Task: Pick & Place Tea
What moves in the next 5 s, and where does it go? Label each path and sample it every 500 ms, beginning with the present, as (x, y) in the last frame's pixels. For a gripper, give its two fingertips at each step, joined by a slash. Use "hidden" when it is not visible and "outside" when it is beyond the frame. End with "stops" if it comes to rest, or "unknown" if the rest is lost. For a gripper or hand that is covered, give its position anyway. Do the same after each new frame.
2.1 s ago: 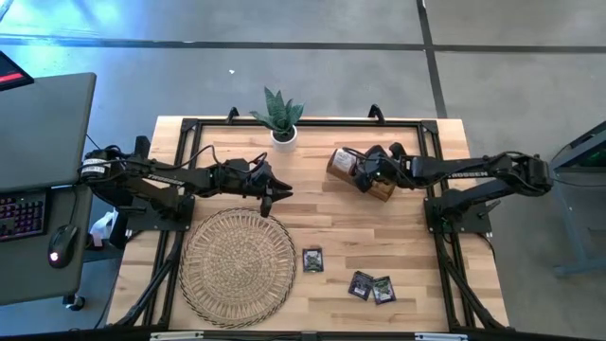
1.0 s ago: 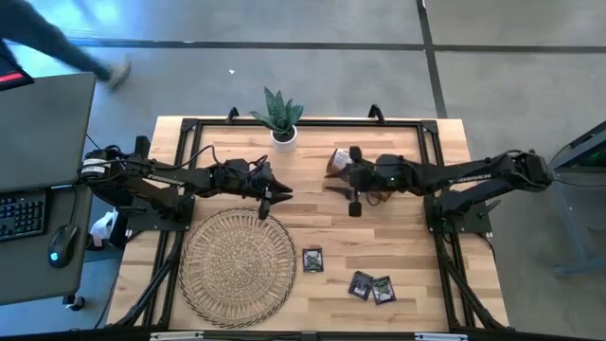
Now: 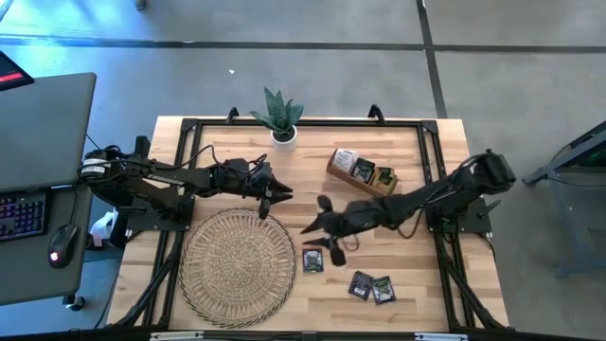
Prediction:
green and black tea packet: (312, 260) (312, 260) (312, 260) (312, 260) (311, 244) (311, 232) (312, 221) (317, 210) (315, 202) stops
robot's left gripper: (293, 192)/(293, 197) (293, 193)/(293, 198) (292, 195)/(292, 200) (292, 195)/(292, 200) (292, 194)/(292, 199) (290, 200)/(291, 204) (300, 203)/(301, 207) (304, 205)/(305, 208) (303, 198)/(305, 202) (299, 200)/(301, 204) (307, 199)/(310, 203)
robot's right gripper: (303, 243)/(302, 234) (304, 269)/(303, 260) (318, 260)/(318, 252) (316, 269)/(314, 261) (324, 249)/(323, 242) (313, 216)/(311, 209) (311, 232)/(312, 224) (326, 218)/(325, 211) (318, 213)/(318, 206) (321, 215)/(325, 209) (327, 209)/(332, 204)

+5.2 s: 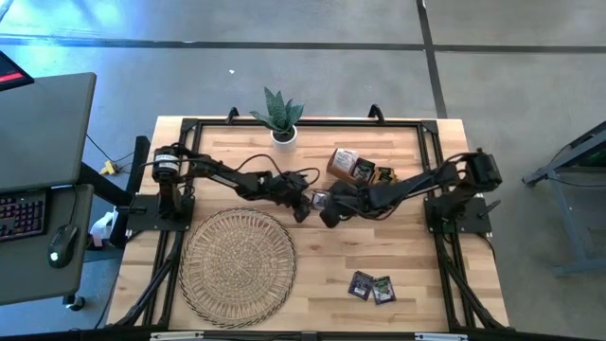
green and black tea packet: (320, 200) (319, 200) (319, 199) hidden hidden hidden hidden hidden hidden (363, 170) (363, 170)
robot's left gripper: (309, 200)/(311, 204) (310, 201)/(312, 205) (317, 209)/(318, 212) (316, 211)/(318, 215) (316, 212)/(318, 216) (317, 213)/(319, 217) stops
robot's right gripper: (330, 201)/(335, 196) (330, 206)/(336, 203) (324, 203)/(330, 201) (333, 203)/(335, 202) (335, 202)/(335, 202) (354, 184)/(354, 184) (367, 166)/(367, 166) (363, 164)/(364, 163) (350, 173)/(353, 169) (327, 238)/(327, 230) (340, 288)/(340, 281)

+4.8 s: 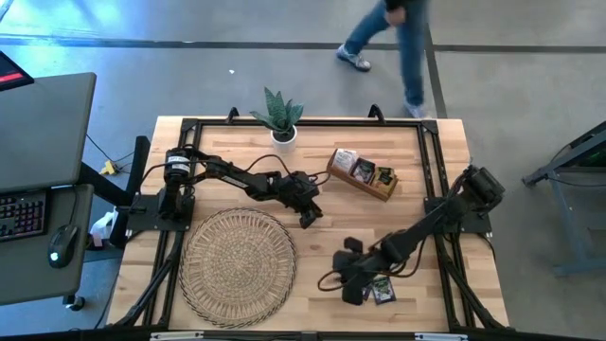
robot's left gripper: (321, 213)/(322, 217) (323, 213)/(324, 217) (325, 216)/(326, 220) (335, 231)/(334, 235) (339, 229)/(338, 234) (339, 229)/(338, 233) (338, 230)/(338, 234) (332, 224)/(331, 228) (315, 212)/(314, 218) stops
robot's right gripper: (333, 278)/(334, 271) (372, 291)/(372, 284) (385, 281)/(386, 274) (388, 276)/(389, 269) (386, 281)/(386, 274) (386, 275)/(386, 268) (381, 277)/(380, 276) (369, 219)/(369, 219) (366, 162)/(366, 162) (360, 166)/(360, 165) (354, 170)/(353, 165)

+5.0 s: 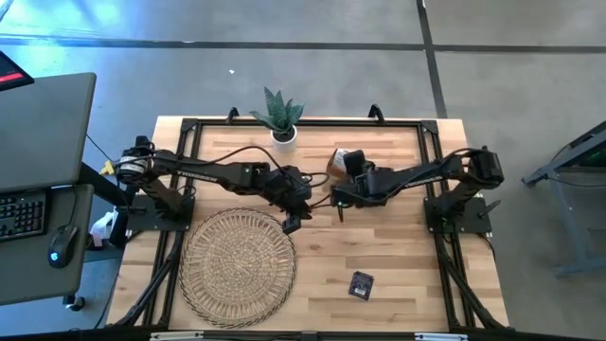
dark purple tea packet: (361, 285) (361, 285) (361, 285) (361, 284) (342, 264) (327, 262) (322, 255) (321, 251) (323, 255) (322, 253) (318, 247)
robot's left gripper: (311, 213)/(311, 218) (306, 219)/(306, 225) (307, 218)/(307, 224) (307, 215)/(307, 222) (307, 213)/(307, 220) (296, 218)/(296, 225) (303, 246)/(299, 252) (316, 240)/(313, 247) (317, 240)/(310, 250) (321, 243)/(310, 257) (321, 244)/(310, 258)
robot's right gripper: (354, 170)/(353, 165) (351, 249)/(350, 243) (361, 283)/(360, 273) (364, 277)/(362, 269) (345, 263)/(345, 262) (328, 263)/(328, 262) (327, 259)/(327, 259) (325, 253)/(325, 253) (327, 257)/(327, 256) (325, 251)/(325, 251) (330, 252)/(330, 252)

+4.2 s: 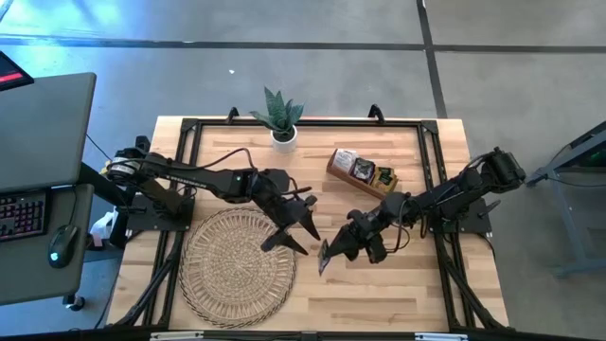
dark purple tea packet: (324, 257) (320, 251) (316, 245) (314, 239) (316, 236) (318, 234) (324, 219) (337, 187) (340, 173) (327, 188) (320, 194)
robot's left gripper: (319, 241)/(308, 254) (321, 244)/(310, 258) (321, 244)/(309, 258) (318, 239)/(310, 253) (317, 239)/(310, 253) (318, 231)/(313, 246) (315, 213)/(314, 229) (311, 203)/(312, 218) (312, 200)/(313, 216) (318, 186)/(320, 202) (321, 188)/(323, 197)
robot's right gripper: (327, 256)/(327, 256) (328, 252)/(328, 252) (325, 248)/(325, 247) (312, 237)/(312, 237) (313, 243)/(313, 243) (318, 230)/(318, 230) (322, 218)/(322, 218) (348, 168)/(348, 168) (348, 173)/(348, 173) (325, 189)/(325, 189) (323, 188)/(323, 188)

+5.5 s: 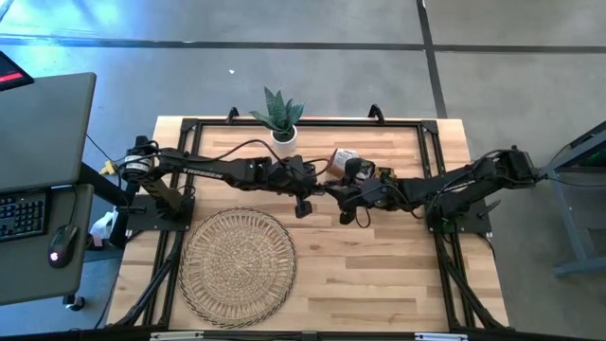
dark purple tea packet: (319, 190) (322, 182) (325, 174) (324, 173) (324, 174) (323, 175) (322, 170) (319, 169) (318, 170) (316, 170) (311, 170)
robot's left gripper: (321, 189)/(321, 189) (315, 179)/(315, 179) (317, 176)/(317, 176) (317, 175)/(317, 175) (316, 176)/(316, 176) (311, 170)/(311, 170) (319, 175)/(319, 175) (321, 176)/(321, 176) (321, 176)/(321, 176) (311, 171)/(311, 171) (306, 169)/(306, 169)
robot's right gripper: (323, 189)/(324, 184) (328, 190)/(331, 182) (324, 178)/(329, 173) (321, 176)/(325, 174) (322, 176)/(325, 173) (322, 178)/(325, 176) (319, 166)/(323, 165) (318, 171)/(321, 171) stops

